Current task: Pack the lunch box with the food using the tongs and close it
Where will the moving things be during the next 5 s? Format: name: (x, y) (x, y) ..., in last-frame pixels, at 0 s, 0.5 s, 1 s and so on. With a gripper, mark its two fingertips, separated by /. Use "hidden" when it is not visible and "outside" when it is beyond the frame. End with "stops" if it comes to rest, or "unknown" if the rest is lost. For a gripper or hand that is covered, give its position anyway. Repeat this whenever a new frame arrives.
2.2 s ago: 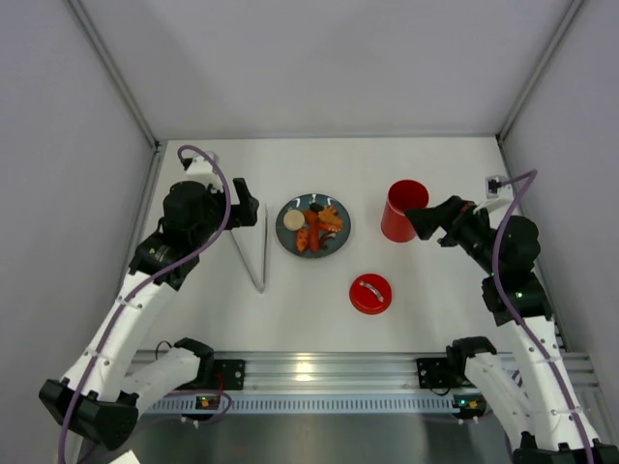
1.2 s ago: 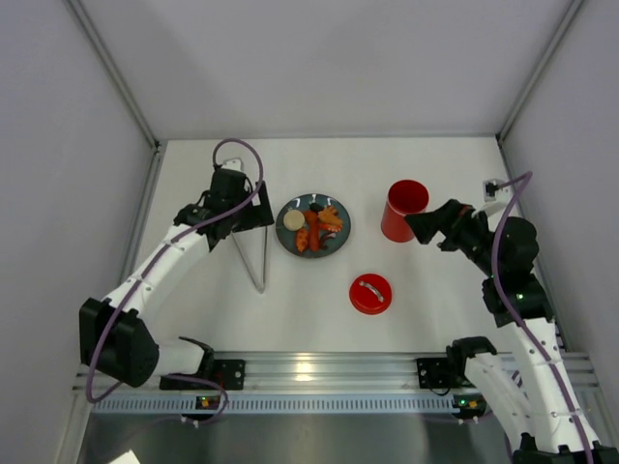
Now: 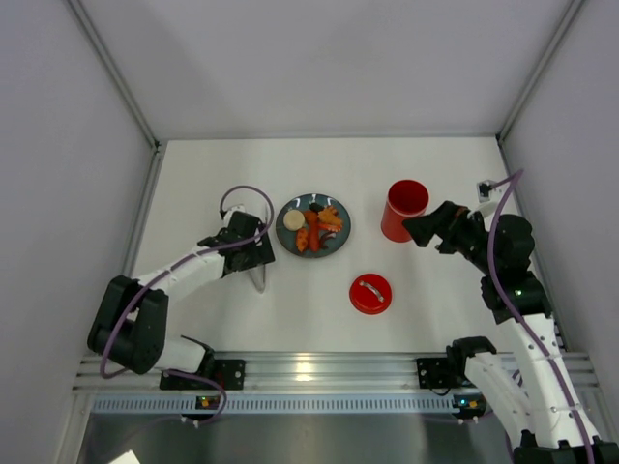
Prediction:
metal tongs: (252, 245) (252, 245) (254, 245) (256, 246) (252, 248) (246, 243) (258, 235) (276, 231) (285, 234) (288, 237) (307, 232)
robot's left gripper: (237, 265)/(268, 257) (238, 264)/(268, 257) (243, 260)/(270, 254) (246, 259)/(270, 252) (248, 265)/(264, 260) (238, 258)/(257, 251) (249, 245)/(268, 240) (263, 242)/(286, 238) (269, 246)/(292, 243) (275, 247)/(296, 246) (283, 242)/(295, 241)

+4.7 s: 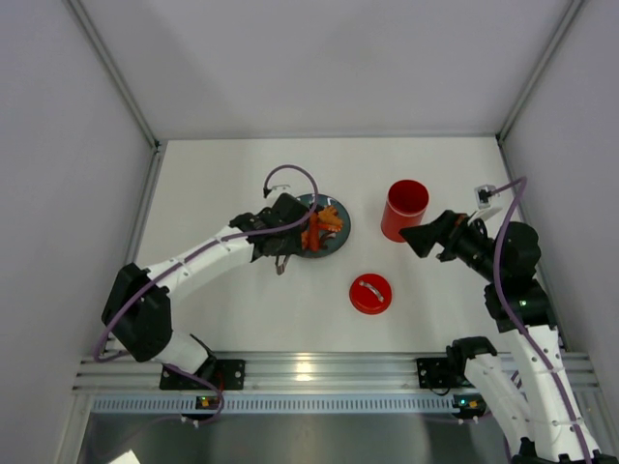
metal tongs: (289, 239) (315, 228) (341, 218) (367, 209) (382, 212) (370, 206) (347, 194) (332, 206) (323, 220) (325, 224) (326, 227)
round beige rice cake: hidden hidden hidden (385, 181) hidden hidden (400, 210) stops
robot's left gripper: (278, 248)/(295, 246) (285, 234)/(296, 233) (327, 215)/(338, 215) (361, 215)/(372, 217) (372, 217)/(388, 221) (370, 217)/(391, 222) (331, 195)/(356, 197) (304, 221)/(327, 222) (307, 231)/(330, 232) (310, 237)/(332, 239) (313, 239)/(332, 240)
robot's right gripper: (402, 229)/(426, 228) (402, 230)/(426, 228) (413, 223)/(441, 224) (436, 227)/(470, 231) (437, 232)/(472, 236) (437, 232)/(472, 236) (436, 232)/(471, 236) (432, 233)/(466, 236) (430, 235)/(464, 238) stops

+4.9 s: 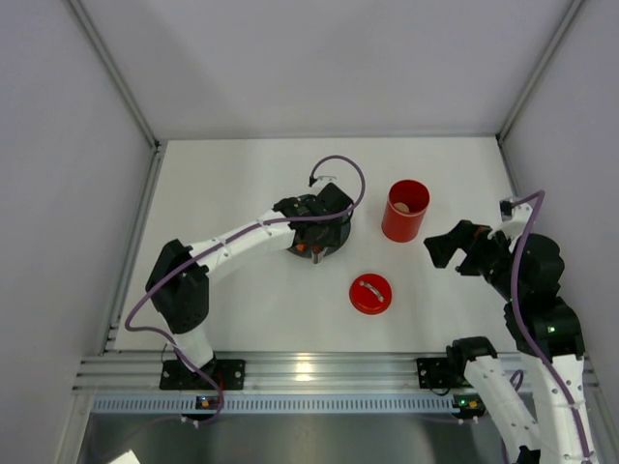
metal tongs: (326, 227) (324, 226) (321, 224) (320, 225) (319, 229) (320, 229) (321, 219) (338, 203) (366, 201) (381, 206) (385, 207)
orange fried food piece: hidden hidden hidden hidden hidden hidden hidden (368, 173) (387, 184) (403, 195) (406, 198)
robot's left gripper: (313, 239)/(332, 240) (314, 237)/(328, 238) (313, 235)/(325, 236) (306, 236)/(326, 237) (307, 240)/(324, 241) (311, 238)/(322, 239) (311, 230)/(322, 230) (324, 209)/(336, 209) (362, 202)/(375, 204) (374, 211)/(386, 213) (373, 211)/(392, 216)

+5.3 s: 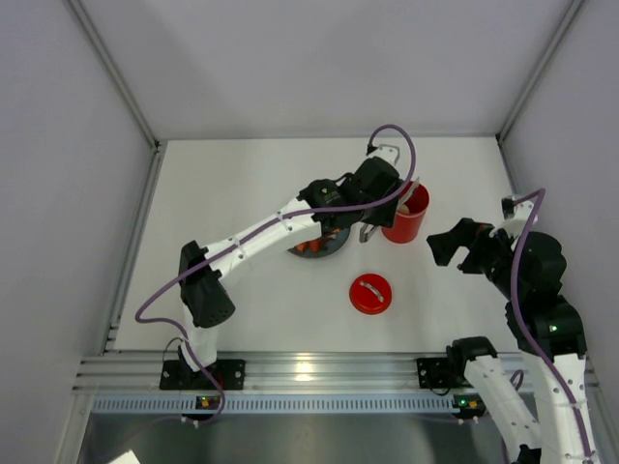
metal tongs: (387, 207) (329, 194) (309, 238) (308, 255) (311, 256) (308, 256) (307, 255) (306, 254) (306, 245) (306, 233) (308, 225)
robot's left gripper: (373, 210)/(392, 215) (320, 199)/(341, 199) (293, 247)/(313, 249) (294, 262)/(313, 264) (297, 261)/(314, 263) (297, 259)/(312, 260) (299, 259)/(313, 261) (297, 259)/(311, 261) (299, 259)/(309, 261) (299, 243)/(309, 244) (299, 237)/(310, 238)

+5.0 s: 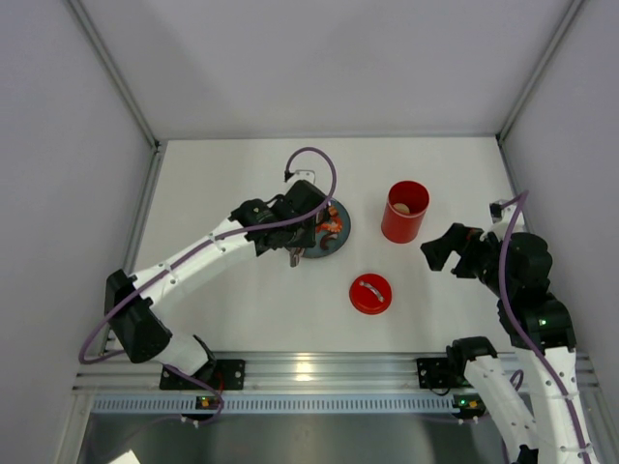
metal tongs: (308, 225) (333, 217) (365, 205) (384, 209) (386, 209) (386, 208) (360, 209) (323, 228) (313, 249) (313, 254) (315, 259)
red sausage: hidden (353, 195) (393, 181) (410, 186) (413, 185) hidden hidden hidden hidden hidden hidden
robot's left gripper: (299, 237)/(310, 238) (327, 222)/(338, 223) (366, 207)/(376, 209) (378, 216)/(388, 218) (377, 214)/(389, 217) (376, 215)/(391, 219) (352, 199)/(369, 202) (307, 244)/(326, 247) (300, 261)/(320, 265) (299, 261)/(319, 265) (307, 263)/(320, 265)

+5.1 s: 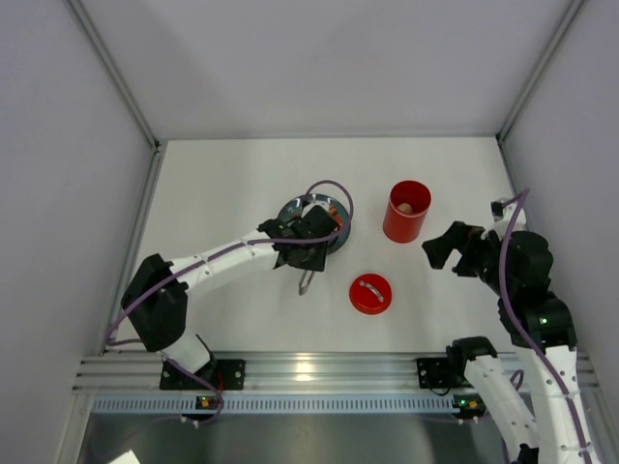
metal tongs: (315, 260) (314, 255) (321, 238) (357, 210) (384, 216) (387, 215) (370, 209) (327, 195) (296, 237) (295, 249) (295, 252)
dark red curved octopus piece: hidden hidden hidden (379, 185) (409, 194) (413, 199) hidden hidden hidden hidden hidden
robot's left gripper: (308, 263)/(319, 265) (305, 261)/(316, 263) (310, 244)/(321, 245) (351, 215)/(362, 217) (377, 217)/(388, 220) (376, 219)/(390, 223) (373, 213)/(387, 218) (318, 196)/(337, 199) (280, 251)/(297, 254) (280, 260)/(299, 263) (283, 261)/(301, 264)

